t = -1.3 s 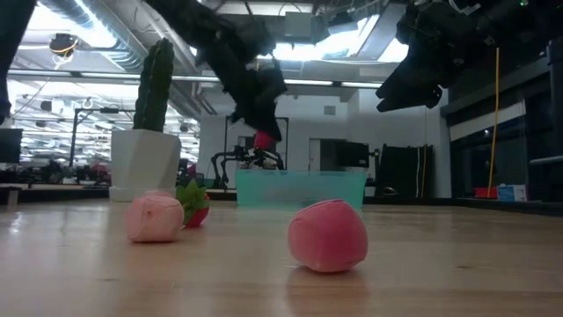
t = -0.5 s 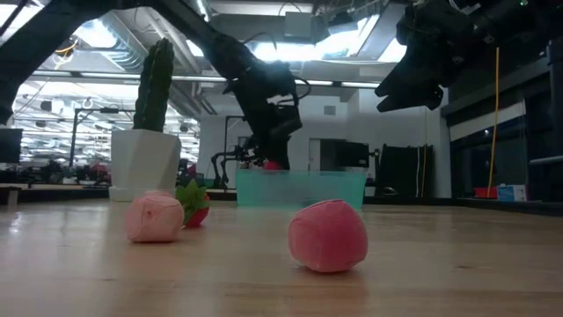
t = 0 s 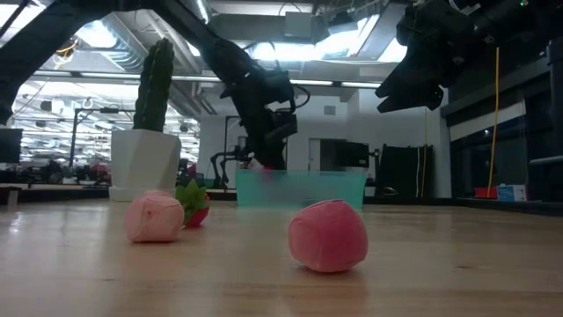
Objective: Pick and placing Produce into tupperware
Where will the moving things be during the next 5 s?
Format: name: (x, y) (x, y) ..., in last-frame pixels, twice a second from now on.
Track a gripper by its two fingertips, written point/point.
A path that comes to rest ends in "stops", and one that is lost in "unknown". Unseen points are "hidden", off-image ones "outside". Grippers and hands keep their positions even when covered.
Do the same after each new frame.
red plush fruit: (272, 174) (272, 183) (273, 191) (274, 197) stops
robot's left gripper: (282, 178)/(282, 178) (280, 188)/(281, 188) (279, 183)/(283, 183) (284, 136)/(290, 133) (242, 119)/(243, 113) (214, 58)/(211, 47) (130, 49)/(118, 36) (112, 101)/(93, 88) (139, 118)/(123, 108) (101, 115)/(74, 103) (114, 119)/(90, 109)
robot's right gripper: (376, 97)/(378, 111) (376, 97)/(378, 111) (376, 97)/(378, 111) (376, 97)/(378, 111) (376, 97)/(378, 111) (376, 96)/(377, 111) (376, 96)/(377, 110) (387, 86)/(377, 103) (346, 111)/(333, 126) (345, 113)/(321, 132) (345, 126)/(316, 154)

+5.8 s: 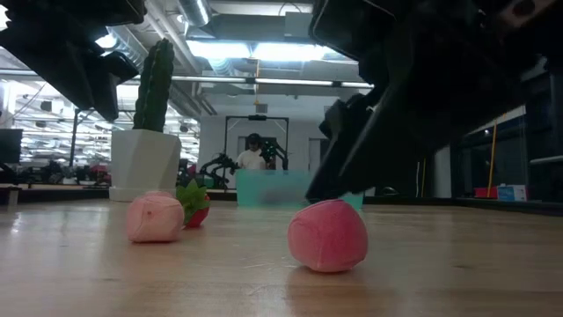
dark pink plush peach: (327, 236) (327, 236) (327, 236) (325, 235) (315, 231) (328, 60) hidden (324, 95) (320, 116) (318, 140) (319, 159)
robot's left gripper: (114, 119)/(90, 109) (114, 119)/(90, 108) (114, 119)/(90, 108) (114, 119)/(90, 108) (114, 119)/(90, 109) (114, 119)/(90, 109) (124, 117)/(104, 110) (168, 113)/(160, 114) (212, 103)/(207, 102) (213, 108)/(212, 105) (212, 108)/(212, 105)
robot's right gripper: (348, 185)/(314, 201) (356, 181)/(301, 202) (347, 253)/(282, 240) (346, 292)/(285, 265) (316, 279)/(290, 265) (306, 76)/(299, 84) (303, 33)/(307, 38) (308, 101)/(312, 103) (314, 124)/(319, 125) (303, 156)/(307, 157) (311, 177)/(315, 178)

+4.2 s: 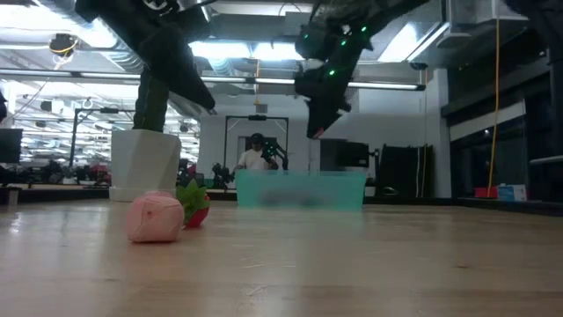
dark pink plush peach: (318, 129) (319, 148) (319, 166) (320, 181) (320, 185) (320, 190) (320, 193) stops
robot's left gripper: (214, 107)/(213, 104) (212, 108)/(212, 105) (212, 108)/(212, 105) (209, 111)/(209, 108) (209, 111)/(208, 108) (209, 111)/(208, 108) (209, 111)/(208, 108) (208, 113)/(206, 110) (206, 114)/(204, 112) (198, 116)/(193, 111) (180, 96)/(160, 82)
robot's right gripper: (311, 137)/(315, 138) (308, 172)/(311, 173) (313, 178)/(316, 178) (315, 187)/(317, 187) (314, 190)/(317, 190) (313, 190)/(319, 190) (318, 177)/(324, 178) (326, 127)/(330, 132) (351, 83)/(351, 93) (376, 67)/(370, 84) (377, 72)/(368, 88)

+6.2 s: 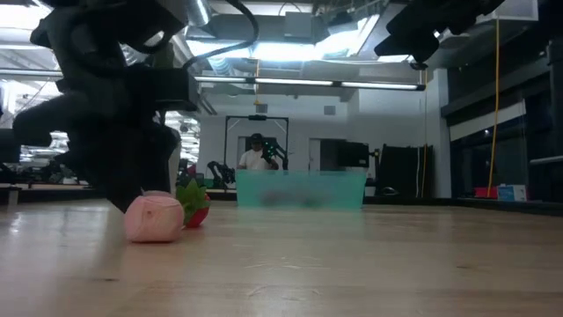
pink plush fruit: (157, 205) (160, 205) (167, 188) (211, 133) (269, 101) (274, 130) (272, 150) (266, 163) (263, 175) (262, 189) (262, 194)
robot's left gripper: (167, 209)/(142, 218) (168, 217)/(149, 221) (164, 218)/(157, 219) (223, 130)/(223, 125) (280, 98)/(285, 94) (278, 139)/(283, 137) (274, 158)/(278, 157) (266, 167)/(270, 166) (259, 182)/(262, 182) (260, 190)/(263, 191) (265, 171)/(270, 171)
robot's right gripper: (388, 32)/(376, 53) (388, 32)/(376, 53) (388, 32)/(377, 54) (387, 30)/(376, 53) (387, 29)/(375, 50) (385, 16)/(372, 37) (389, 24)/(376, 45) (392, 30)/(379, 50) (395, 36)/(381, 54) (395, 37)/(382, 55) (395, 46)/(381, 63)

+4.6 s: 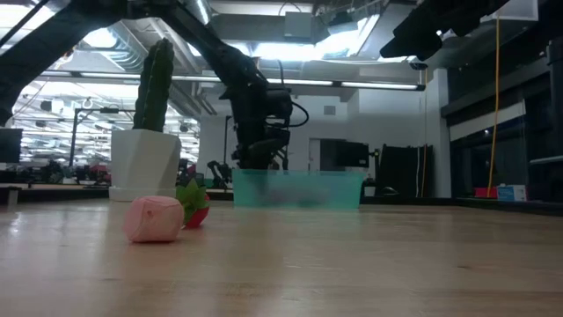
robot's left gripper: (260, 190)/(263, 191) (267, 162)/(271, 162) (240, 126)/(242, 123) (240, 62)/(239, 53) outside outside (124, 80)/(102, 56) (135, 122)/(110, 97) (134, 173)/(79, 161) (150, 229)/(88, 238) (177, 229)/(124, 243)
robot's right gripper: (395, 37)/(382, 56) (395, 46)/(381, 63) (389, 35)/(376, 54) (382, 22)/(370, 43) (376, 7)/(365, 32) stops

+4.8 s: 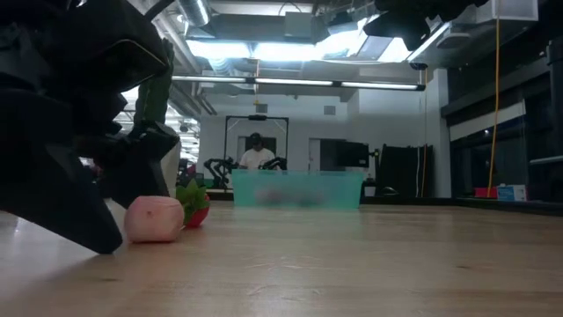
light pink plush peach: (155, 219) (155, 219) (157, 219) (174, 189) (225, 58) (259, 58) (274, 88) (279, 116) (271, 153) (265, 169) (264, 179)
robot's left gripper: (174, 230)/(119, 246) (186, 223)/(145, 235) (185, 227)/(152, 236) (182, 228)/(166, 232) (242, 49)/(234, 36) (279, 70)/(282, 65) (275, 94)/(279, 92) (279, 125)/(283, 124) (279, 158)/(283, 158) (266, 170)/(271, 170) (263, 186)/(267, 187)
robot's right gripper: (377, 8)/(365, 32) (377, 8)/(365, 32) (376, 8)/(365, 32) (377, 8)/(365, 32) (376, 8)/(365, 32) (377, 8)/(365, 32) (376, 8)/(365, 32) (376, 8)/(365, 32) (379, 14)/(367, 37) (380, 17)/(368, 39) (382, 20)/(370, 42)

